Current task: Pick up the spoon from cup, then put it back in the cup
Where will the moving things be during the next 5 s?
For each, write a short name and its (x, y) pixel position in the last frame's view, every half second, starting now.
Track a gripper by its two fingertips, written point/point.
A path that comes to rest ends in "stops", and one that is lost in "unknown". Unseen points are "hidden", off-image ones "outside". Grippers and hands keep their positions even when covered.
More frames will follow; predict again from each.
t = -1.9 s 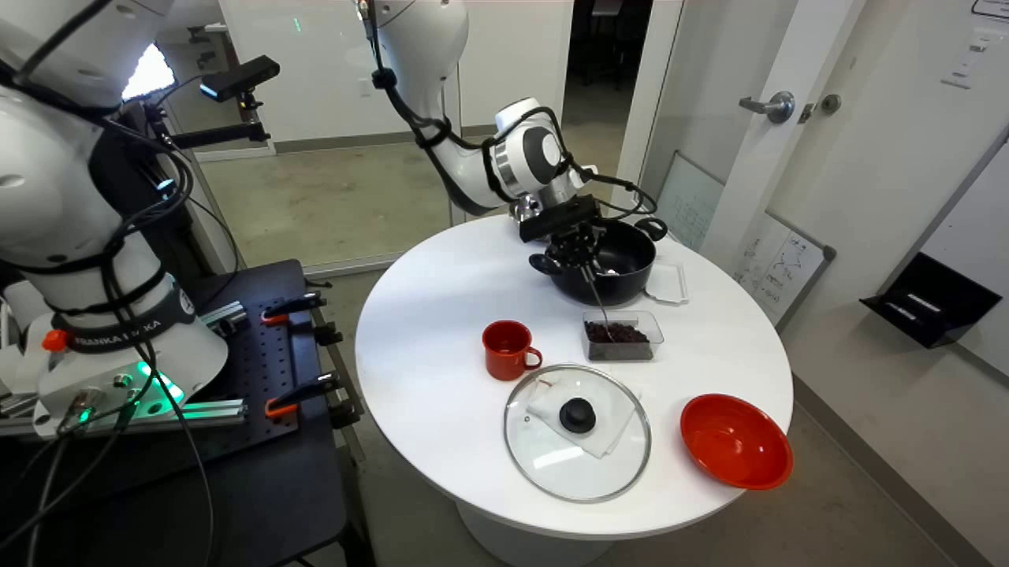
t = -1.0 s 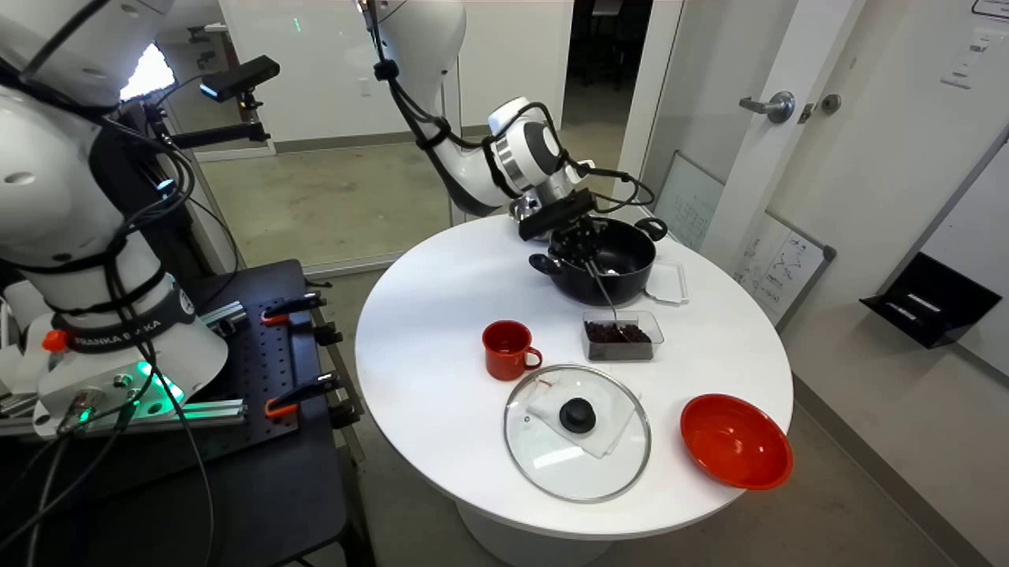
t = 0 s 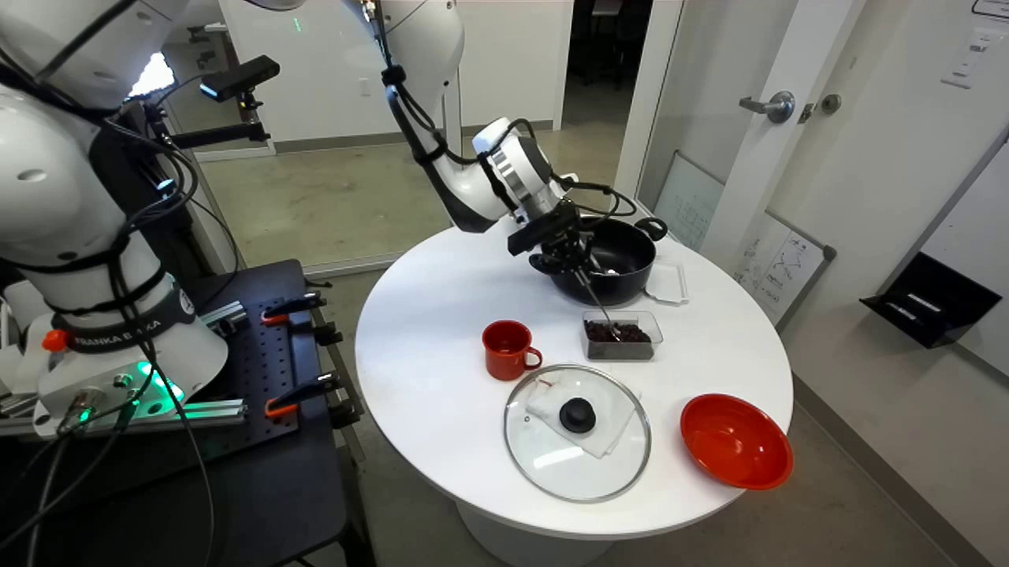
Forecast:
long metal spoon: (599, 306) (592, 299) (591, 299) (593, 298) (594, 296) (594, 294) (595, 287) (597, 278) (601, 258) (606, 229) (611, 200)
gripper: (588, 280)/(585, 281) (577, 272)/(575, 273) (571, 268)/(569, 269) (575, 267)/(573, 268) (578, 267)/(576, 268) (578, 266)/(576, 267) (578, 256)/(577, 258) (579, 249)/(577, 251) (584, 228)/(583, 229) (586, 189)/(585, 191) (591, 155)/(590, 158)

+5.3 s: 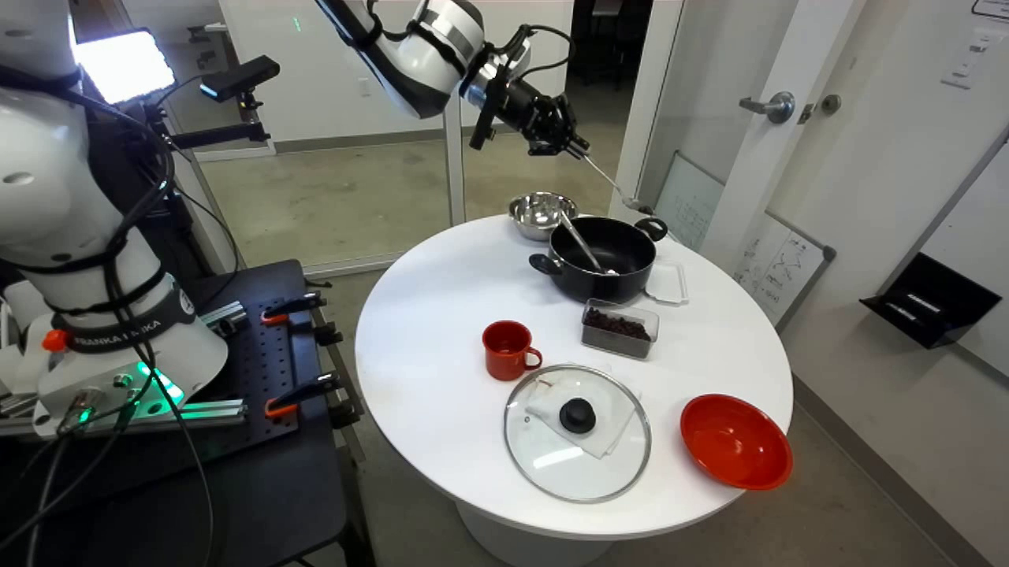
long metal spoon: (613, 184) (614, 181) (615, 184) (615, 189) (617, 199) (622, 214) (610, 228) (604, 240) (599, 252) (594, 262) (592, 269)
gripper: (590, 150)/(588, 153) (590, 147)/(588, 149) (593, 150)/(592, 152) (591, 154)/(590, 156) (590, 162)/(588, 164) (598, 176)/(597, 178) (593, 194)/(591, 196) (585, 209)/(583, 211) (580, 219)/(579, 221) (577, 229)/(575, 230) (575, 235)/(573, 237)

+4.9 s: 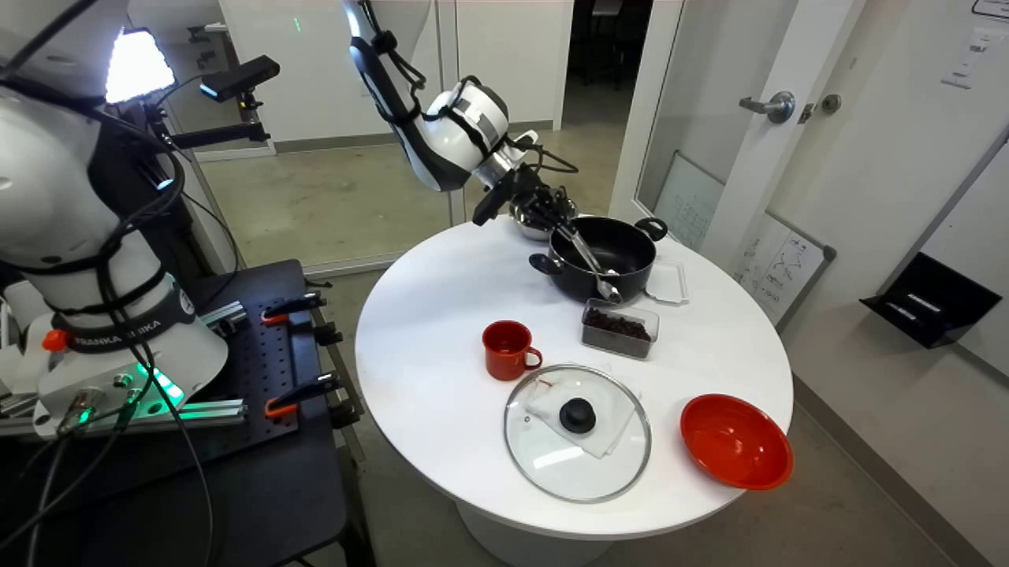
long metal spoon: (591, 266) (593, 275) (601, 282) (610, 285) (615, 287) (616, 287) (617, 288) (616, 284) (606, 263) (581, 265) (545, 282)
gripper: (575, 234)/(573, 235) (578, 242)/(576, 243) (586, 250)/(584, 251) (592, 249)/(591, 249) (599, 248)/(597, 249) (604, 251)/(602, 252) (603, 253)/(602, 253) (606, 248)/(605, 248) (598, 229)/(596, 230) (572, 192)/(570, 193) (519, 240)/(517, 240)

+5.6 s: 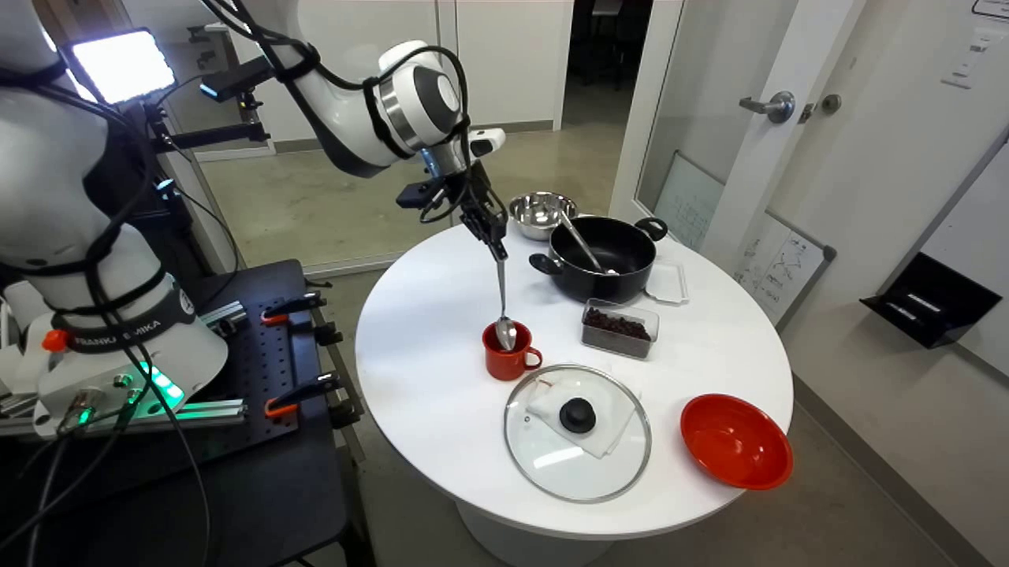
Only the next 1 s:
long metal spoon: (503, 302) (501, 314) (503, 323)
gripper: (505, 259)/(503, 258) (504, 274)/(503, 273) (500, 284)/(492, 280)

